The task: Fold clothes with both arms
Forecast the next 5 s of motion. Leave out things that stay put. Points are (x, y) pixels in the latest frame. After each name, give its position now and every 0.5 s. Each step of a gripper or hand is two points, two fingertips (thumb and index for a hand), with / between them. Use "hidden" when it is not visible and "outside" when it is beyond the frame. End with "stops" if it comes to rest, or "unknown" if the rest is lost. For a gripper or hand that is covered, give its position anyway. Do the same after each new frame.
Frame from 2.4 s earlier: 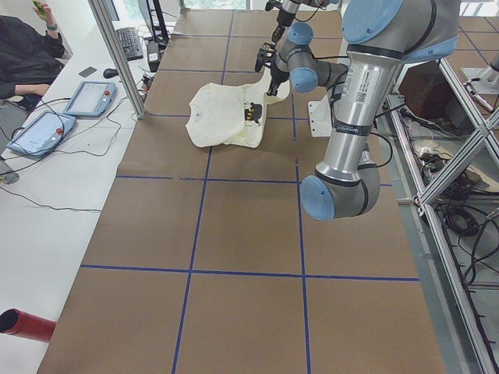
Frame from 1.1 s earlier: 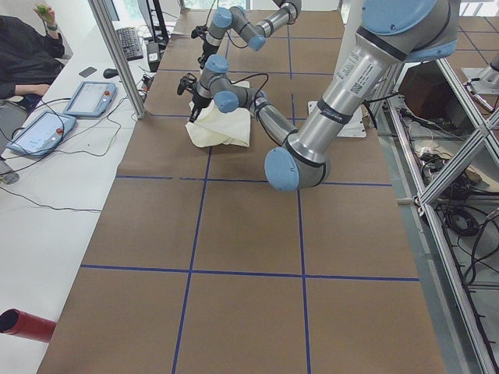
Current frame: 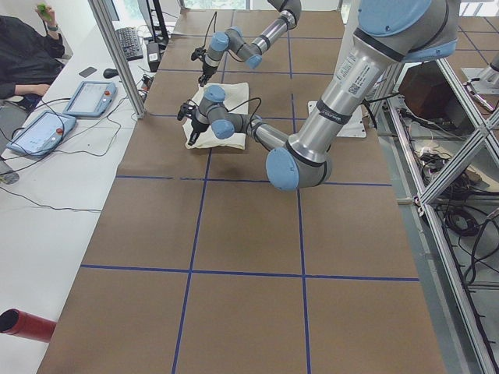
cream shirt: (218, 115) (218, 115) (218, 115) (218, 115) (218, 115) (218, 115) (215, 116) (211, 123) (205, 135) (200, 139) (195, 142)
person's hand: (42, 12)/(39, 8) (42, 12)/(39, 8) (43, 12)/(40, 8) (41, 20)/(38, 16) (39, 37)/(34, 34) (36, 54)/(30, 51) (39, 59)/(33, 59) (41, 61)/(35, 62) (42, 60)/(37, 60) stops
robot's left gripper: (190, 144)/(191, 142) (200, 144)/(207, 131) (232, 149)/(237, 133) (244, 149)/(247, 138) (244, 148)/(247, 138) (244, 149)/(246, 140) (243, 144)/(243, 143) (218, 156)/(218, 156) (175, 172)/(175, 172) (151, 168)/(152, 168) (153, 167)/(164, 157)
robot's right gripper: (202, 86)/(204, 84) (202, 79)/(208, 71) (206, 75)/(211, 67) (206, 75)/(211, 67) (206, 75)/(211, 67) (206, 75)/(211, 67) (207, 75)/(211, 67) (207, 76)/(211, 67) (207, 75)/(212, 67) (207, 77)/(212, 69) (204, 91)/(210, 84)

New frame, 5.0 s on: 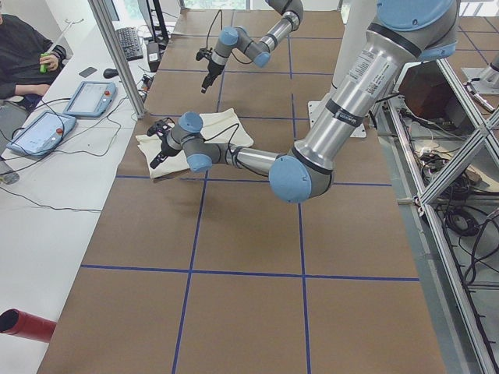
cream shirt: (195, 142) (195, 142) (195, 142) (195, 143) (195, 143) (200, 137) (208, 130) (216, 123) (222, 118) stops
person's hand: (45, 59)/(40, 59) (48, 53)/(43, 52) (51, 46)/(46, 45) (49, 42)/(44, 42) (44, 41)/(38, 42) (36, 36)/(30, 37) (29, 33)/(23, 34) (25, 32)/(19, 32) (22, 30)/(16, 31) (23, 29)/(16, 30) (24, 24)/(18, 24)
robot's left gripper: (153, 167)/(164, 157) (158, 166)/(170, 154) (160, 166)/(173, 154) (161, 168)/(173, 156) (161, 168)/(174, 156) (162, 168)/(174, 156) (164, 168)/(176, 156) (164, 169)/(176, 157) (164, 169)/(177, 156) (166, 169)/(178, 156) (172, 168)/(183, 155)
robot's right gripper: (203, 92)/(210, 85) (199, 110)/(205, 104) (203, 114)/(207, 110) (205, 117)/(209, 111) (207, 116)/(208, 114) (209, 112)/(210, 112) (230, 104)/(230, 104) (243, 98)/(243, 97) (244, 97)/(245, 93) (260, 105)/(258, 95) (267, 105)/(262, 92)

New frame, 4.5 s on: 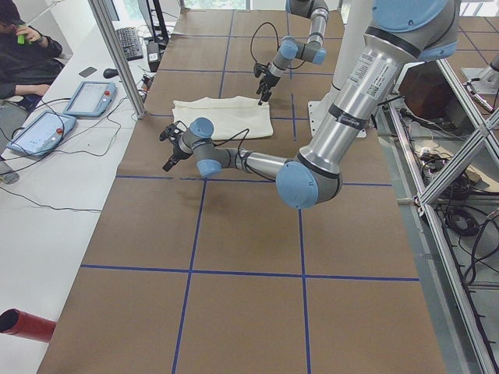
person's hand: (23, 30)/(16, 30) (24, 25)/(18, 25) (25, 24)/(19, 24) (26, 24)/(20, 24) (28, 23)/(22, 23) (30, 21)/(24, 21) (30, 22)/(24, 22) (31, 23)/(24, 24) (36, 28)/(31, 28) (37, 25)/(32, 23) (36, 21)/(31, 18)
robot's left gripper: (166, 169)/(177, 157) (171, 168)/(182, 155) (173, 169)/(184, 156) (173, 169)/(184, 156) (173, 163)/(185, 150) (177, 168)/(189, 155) (180, 172)/(195, 160) stops
robot's right gripper: (259, 105)/(257, 95) (267, 105)/(262, 93) (266, 103)/(260, 90) (261, 99)/(257, 89) (254, 93)/(250, 83) (253, 93)/(248, 81) (255, 97)/(247, 84) (261, 105)/(251, 92) (267, 107)/(257, 96) (267, 106)/(259, 98) (265, 105)/(260, 100)

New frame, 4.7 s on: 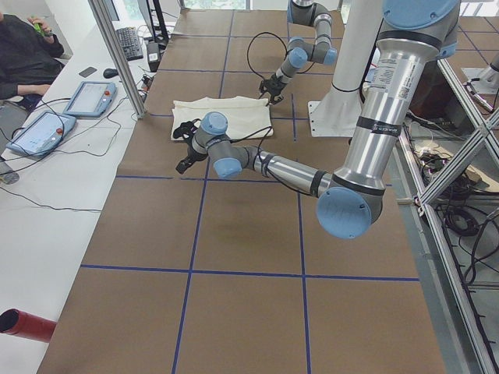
person's hand: (37, 23)/(33, 20) (35, 18)/(30, 15) (34, 14)/(28, 11) (34, 22)/(28, 22) (35, 28)/(29, 30) (37, 28)/(31, 29) (37, 25)/(31, 24) (38, 22)/(32, 18) (38, 27)/(31, 28) stops
robot's left gripper: (181, 171)/(197, 160) (181, 171)/(197, 160) (181, 171)/(197, 159) (182, 171)/(197, 159) (182, 171)/(197, 159) (181, 170)/(197, 158) (188, 162)/(200, 147) (223, 141)/(228, 123) (259, 132)/(256, 114) (262, 133)/(258, 119) (265, 138)/(260, 124)
robot's right gripper: (266, 105)/(260, 99) (264, 104)/(260, 100) (262, 100)/(262, 100) (263, 93)/(263, 93) (267, 94)/(267, 94) (264, 96)/(258, 87) (252, 88)/(250, 79) (245, 82)/(250, 78) stops

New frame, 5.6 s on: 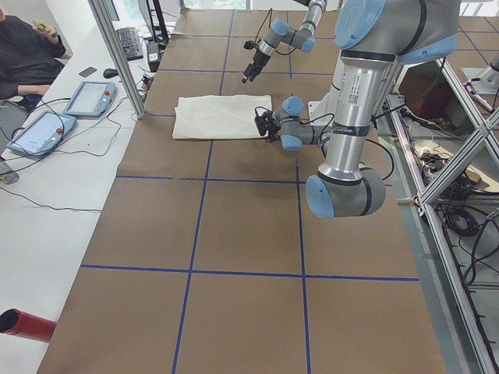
cream shirt: (222, 118) (222, 118) (222, 118) (222, 118) (222, 118) (222, 118) (222, 118) (223, 117) (223, 117) (229, 115) (237, 112)
person's hand: (41, 27)/(35, 25) (44, 29)/(38, 27) (46, 28)/(40, 27) (48, 25)/(42, 22) (50, 27)/(44, 24) (53, 29)/(47, 26) (57, 32)/(51, 29) (62, 35)/(57, 34) (68, 39)/(64, 39) (71, 38)/(69, 37) (73, 35)/(74, 32)
robot's left gripper: (266, 139)/(261, 126) (270, 137)/(266, 125) (271, 135)/(268, 126) (269, 131)/(269, 130) (267, 130)/(267, 129) (267, 130)/(267, 129) (267, 129)/(266, 129) (267, 130)/(266, 129) (269, 130)/(269, 129) (270, 128)/(269, 128) (273, 115)/(272, 114)
robot's right gripper: (243, 83)/(250, 81) (243, 83)/(250, 81) (243, 83)/(250, 82) (244, 85)/(251, 83) (254, 94)/(263, 91) (265, 102)/(273, 98) (265, 104)/(273, 101) (261, 107)/(269, 104) (261, 106)/(264, 105) (262, 105)/(262, 105) (274, 91)/(274, 91)

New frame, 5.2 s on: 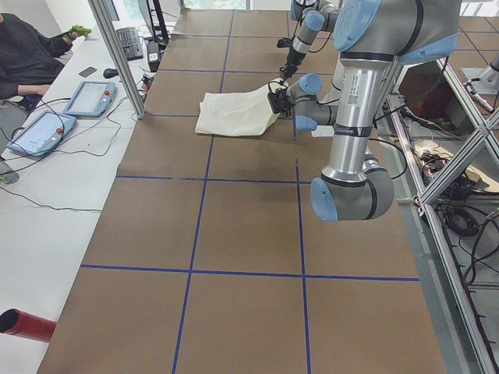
cream shirt: (240, 111) (240, 111) (239, 110) (237, 111) (234, 113) (232, 113) (230, 113) stops
robot's left gripper: (275, 107)/(275, 106) (281, 93)/(281, 92) (259, 92)/(259, 91) (234, 100)/(234, 99) (216, 109)/(216, 109) (209, 114)/(208, 113) (207, 118)/(207, 117) (207, 121)/(207, 115) (212, 128)/(216, 112) (226, 125)/(232, 108) (232, 127)/(238, 111)
robot's right gripper: (281, 85)/(281, 85) (283, 82)/(283, 82) (266, 80)/(266, 80) (246, 87)/(246, 87) (228, 96)/(229, 96) (222, 94)/(223, 94) (221, 95)/(221, 95) (217, 95)/(221, 93) (217, 85)/(225, 79) stops

